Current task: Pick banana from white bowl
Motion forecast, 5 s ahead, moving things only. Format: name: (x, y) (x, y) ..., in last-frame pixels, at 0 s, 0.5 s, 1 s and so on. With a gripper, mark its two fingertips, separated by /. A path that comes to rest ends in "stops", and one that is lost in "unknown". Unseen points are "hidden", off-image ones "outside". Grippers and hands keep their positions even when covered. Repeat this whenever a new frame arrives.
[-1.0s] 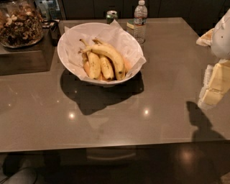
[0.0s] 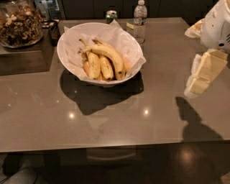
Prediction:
robot gripper: (190, 95)/(186, 33) (172, 84)/(172, 29) (162, 78)/(167, 29) (148, 70)/(159, 29) (134, 63)/(147, 29) (134, 64)/(147, 30) (126, 63)/(138, 32) (118, 62)/(130, 36) (118, 61)/(125, 44) (114, 62)/(121, 46) (110, 60)/(118, 47)

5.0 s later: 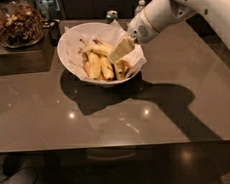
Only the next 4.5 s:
yellow banana: (108, 55) (108, 55) (108, 55) (108, 55) (109, 55) (112, 53) (115, 52) (123, 46) (132, 41) (145, 42)
robot gripper: (110, 60)/(118, 47) (109, 61)/(116, 48) (107, 61)/(114, 49) (108, 62)/(114, 50) (109, 60)/(114, 50) (112, 57)/(117, 48) (115, 53)/(119, 46) (125, 48)/(126, 40) (134, 43)/(134, 34) (148, 45)/(148, 35)

